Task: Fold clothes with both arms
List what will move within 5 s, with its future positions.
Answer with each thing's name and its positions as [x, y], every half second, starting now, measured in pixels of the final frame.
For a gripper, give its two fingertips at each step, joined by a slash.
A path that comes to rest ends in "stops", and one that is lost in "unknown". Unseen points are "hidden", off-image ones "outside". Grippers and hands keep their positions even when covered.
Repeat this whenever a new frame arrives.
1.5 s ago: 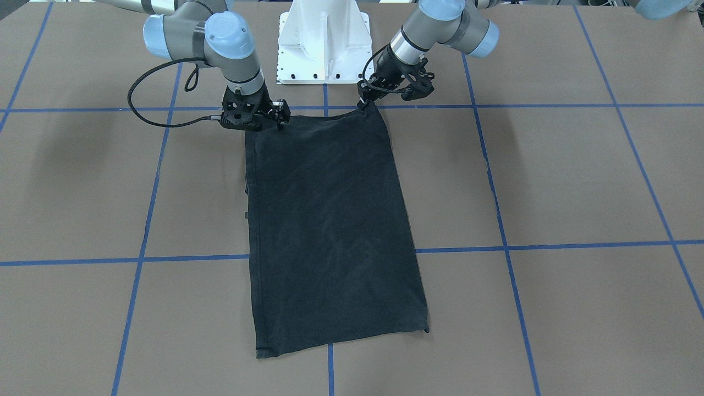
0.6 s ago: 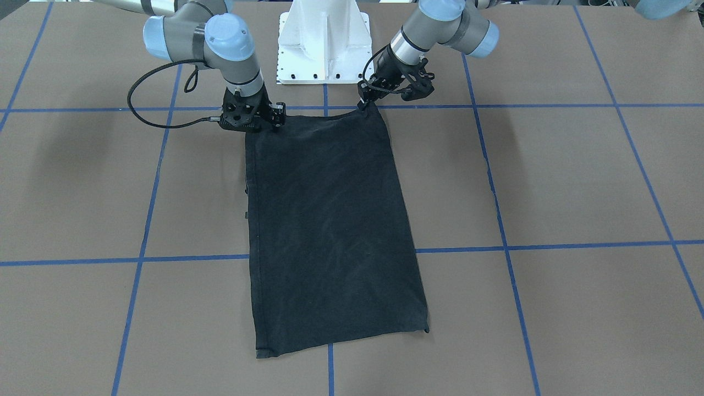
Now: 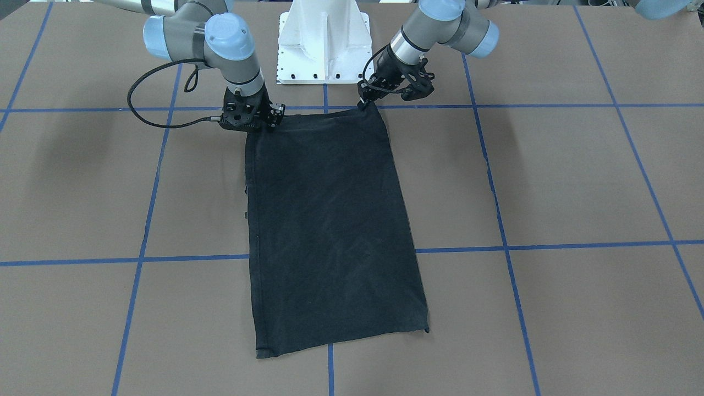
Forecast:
dark garment: [331, 232] [330, 231] [329, 229] [322, 214] [315, 197] [315, 195] [316, 211] [318, 226] [319, 237] [319, 242] [320, 245]
robot's left gripper: [360, 109]/[359, 109] [361, 110]/[360, 110] [360, 109]/[359, 109] [357, 94]/[356, 94] [353, 76]/[352, 76] [347, 69]/[346, 69] [354, 82]/[353, 82] [363, 132]/[362, 132] [377, 198]/[376, 198] [390, 233]/[389, 233] [389, 252]/[388, 253]
robot's right gripper: [271, 130]/[255, 128] [264, 130]/[262, 130] [265, 127]/[264, 127] [257, 103]/[256, 103] [247, 91]/[246, 91] [243, 98]/[241, 98] [243, 110]/[242, 110] [246, 144]/[245, 144] [261, 202]/[260, 202] [250, 239]/[249, 238] [254, 244]/[253, 243]

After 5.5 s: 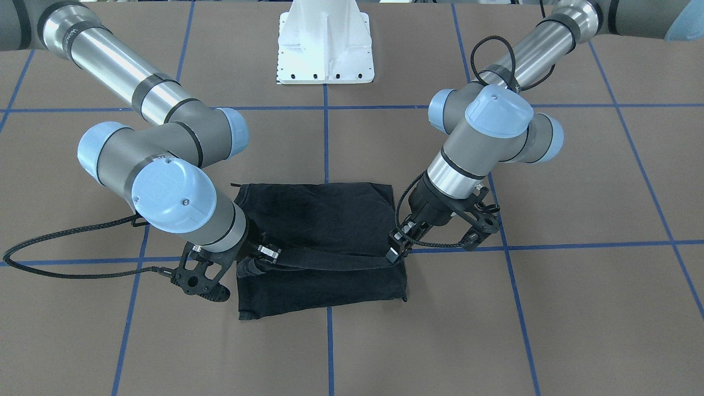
robot's left gripper: [391, 260]/[390, 260] [395, 269]/[383, 277] [418, 262]/[391, 282] [434, 225]/[407, 242] [433, 215]/[405, 230] [422, 208]/[392, 223] [421, 208]/[390, 222] [422, 208]/[391, 223] [436, 201]/[401, 208] [528, 190]/[489, 189] [647, 180]/[601, 175]
robot's right gripper: [263, 255]/[262, 254] [263, 270]/[249, 264] [275, 275]/[234, 262] [308, 249]/[266, 242] [296, 247]/[256, 242] [264, 261]/[223, 257] [251, 271]/[209, 268] [255, 275]/[213, 272] [222, 304]/[175, 303] [122, 297]/[66, 301] [20, 256]/outside

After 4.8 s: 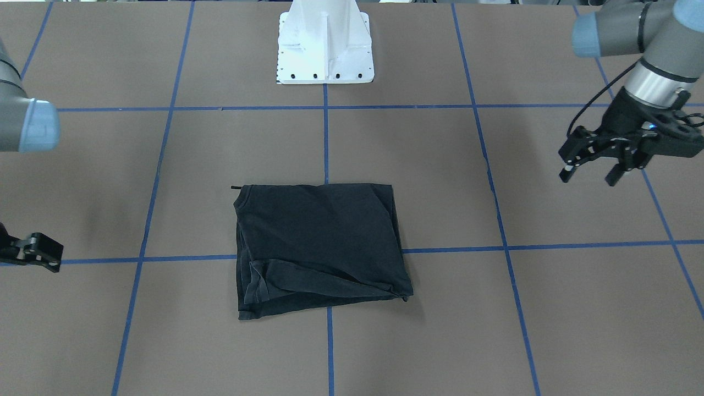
robot's left gripper: [608, 185]/[565, 181] [688, 172]/[638, 165] outside/[678, 162] outside/[687, 164] outside/[700, 141] outside outside outside outside stops
robot's right gripper: [57, 268]/outside outside outside outside outside outside outside outside stops

